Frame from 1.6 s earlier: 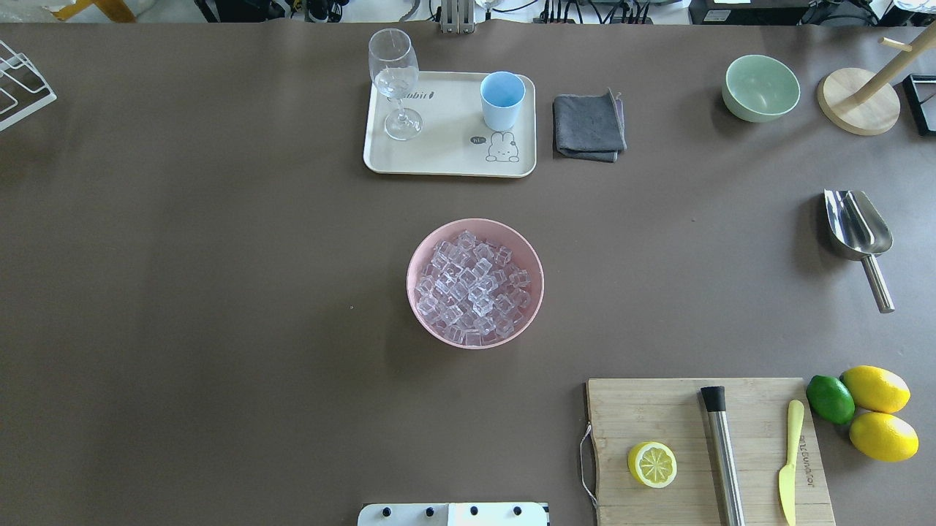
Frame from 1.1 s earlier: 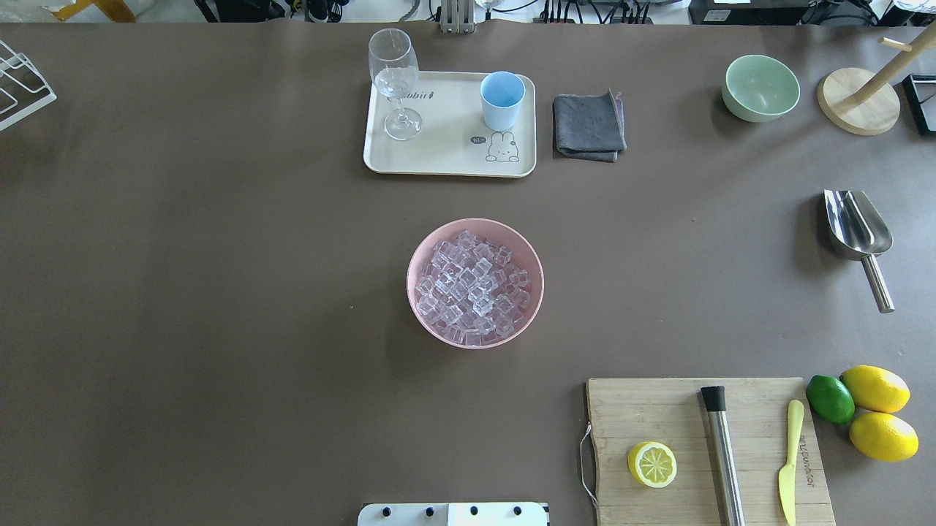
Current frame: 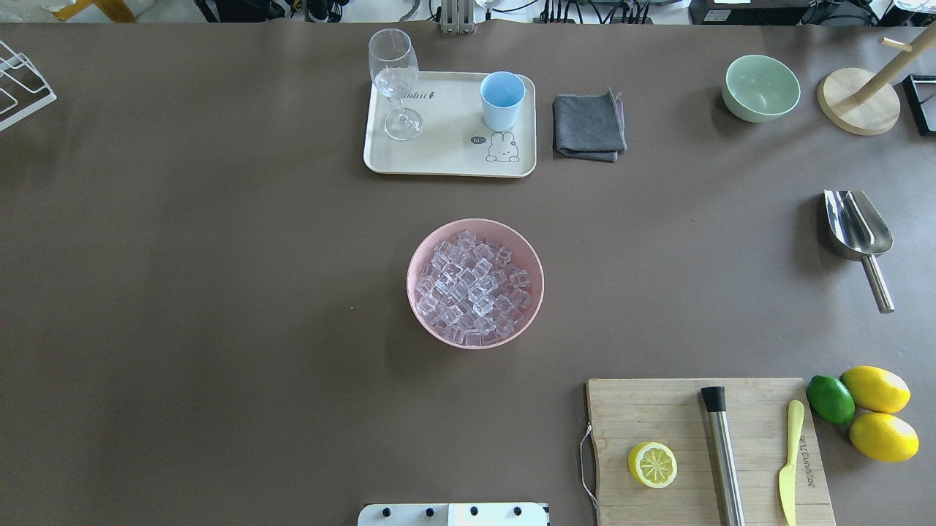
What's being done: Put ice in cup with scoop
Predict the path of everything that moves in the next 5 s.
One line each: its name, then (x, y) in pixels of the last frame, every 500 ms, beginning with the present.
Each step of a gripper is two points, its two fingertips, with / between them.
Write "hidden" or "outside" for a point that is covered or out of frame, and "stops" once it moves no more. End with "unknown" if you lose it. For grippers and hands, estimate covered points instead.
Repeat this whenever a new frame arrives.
metal scoop: (860, 240) (860, 240) (860, 240) (860, 240) (860, 240) (858, 236) (853, 214) (846, 184) (832, 161) (776, 161) (710, 165)
robot's left gripper: outside outside outside (30, 177)/(69, 203) (143, 193)/(174, 228) (219, 205)/(244, 245) (301, 228)/(321, 275) (336, 248)/(350, 298) (364, 253)/(373, 305) (401, 258)/(401, 311) (421, 271)/(420, 323)
robot's right gripper: outside (911, 254)/outside (874, 272)/(926, 278) (847, 281)/(897, 284) (849, 290)/(878, 292) (847, 292)/(859, 293) (842, 271)/(854, 272) (844, 245)/(854, 243) (850, 217)/(858, 209) (834, 200)/(839, 188) (769, 190)/(769, 176)

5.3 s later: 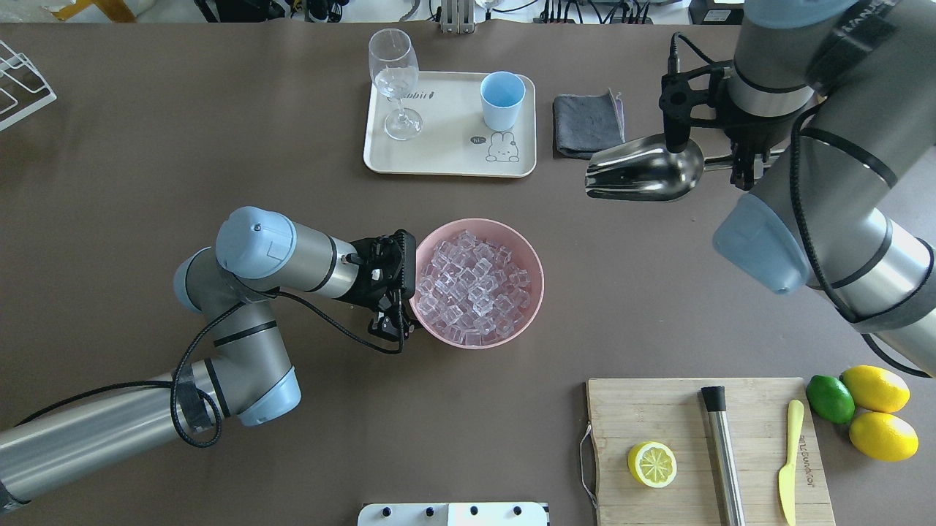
metal scoop: (668, 168) (605, 187) (595, 215) (578, 227) (564, 239) (554, 256) (547, 264) (531, 269) (512, 273) (499, 277) (494, 281)
few clear ice cubes: (471, 285) (471, 285) (471, 285) (471, 285) hidden hidden hidden hidden hidden hidden (447, 277)
robot's right gripper: (737, 183)/(735, 169) (669, 191)/(667, 178) (660, 215)/(657, 202) (642, 218)/(640, 205) (629, 227)/(627, 214) (625, 246)/(623, 233) (624, 255)/(623, 242) (608, 262)/(607, 249) (584, 259)/(582, 246) (570, 264)/(568, 251) (580, 272)/(579, 258)

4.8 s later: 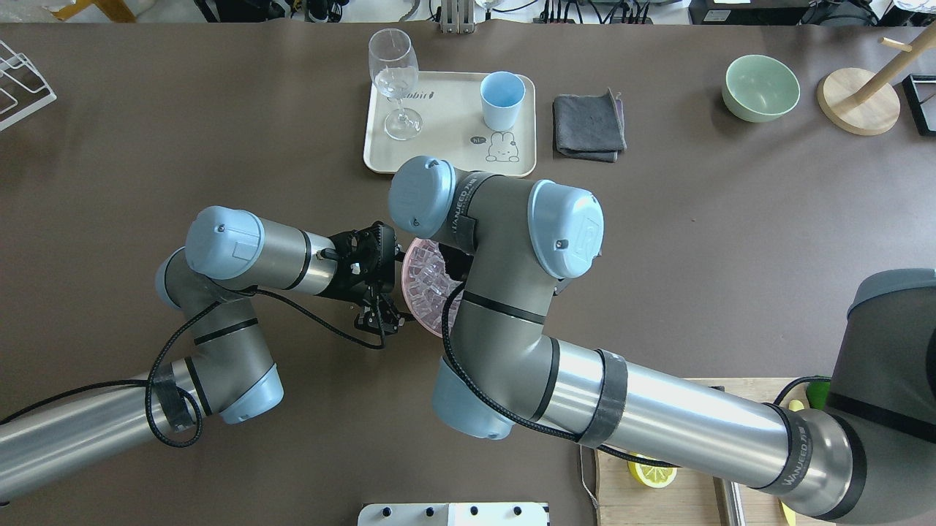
metal scoop: (493, 281) (497, 281) (495, 276) (495, 275) (504, 275) (546, 238) (610, 173) (627, 139) (612, 122) (598, 105) (583, 101)
few clear ice cubes: (443, 278) (454, 276) (448, 270) (448, 267) (480, 273) (538, 245) (601, 184) (623, 155) hidden hidden hidden
robot's left gripper: (411, 264)/(411, 317) (410, 266)/(410, 319) (410, 267)/(410, 319) (409, 267)/(409, 320) (409, 268)/(409, 320) (405, 265)/(405, 318) (358, 250)/(360, 305) (283, 212)/(293, 266) (198, 173)/(220, 223) (70, 140)/(106, 185) outside
robot's right gripper: (573, 268)/(572, 255) (587, 285)/(587, 272) (574, 289)/(575, 276) (553, 296)/(555, 283) (563, 307)/(567, 294) (601, 268)/(605, 255) (650, 224)/(657, 213) (659, 206)/(669, 198) (631, 171)/(642, 165) (601, 146)/(614, 141) (596, 142)/(609, 136)

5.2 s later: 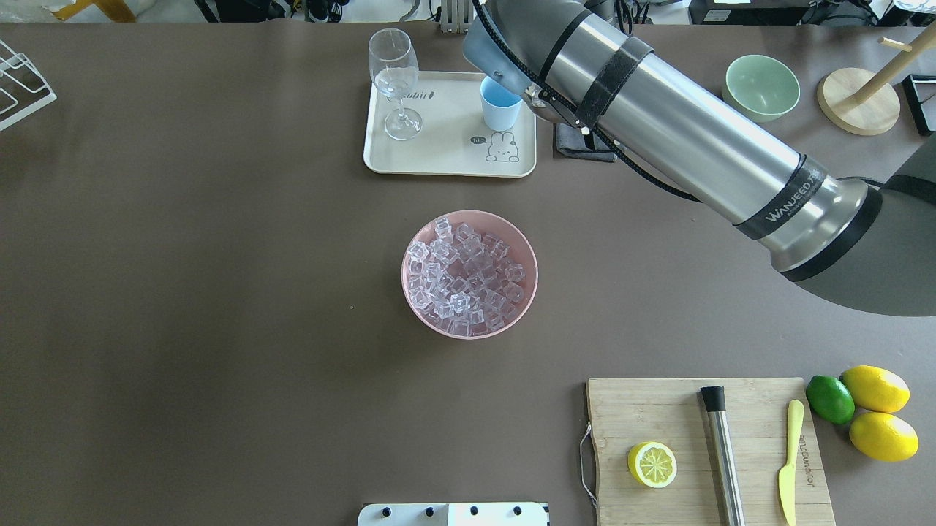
metal scoop: (576, 102) (568, 108) (565, 108) (565, 107) (598, 76) (721, 96) (873, 126) (928, 187) (916, 209) (896, 217) (874, 219)
few clear ice cubes: hidden (529, 111) (513, 101) (501, 98) stops
robot's right gripper: (592, 151)/(604, 145) (590, 160)/(602, 154) (588, 154)/(600, 148) (587, 151)/(599, 145) (614, 129)/(627, 123) (747, 155)/(760, 148) (897, 204)/(912, 199) outside (926, 275)/outside (897, 278)/(908, 277) (871, 278)/(882, 278)

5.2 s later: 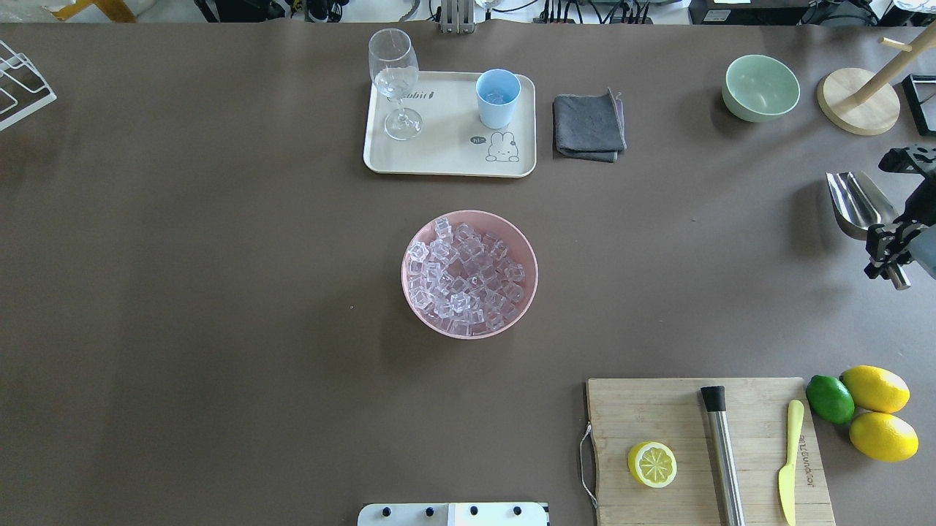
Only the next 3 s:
robot's right gripper: (866, 278)/(877, 278) (862, 278)/(873, 279) (859, 278)/(872, 279) (842, 265)/(881, 267) (857, 219)/(912, 209) outside outside

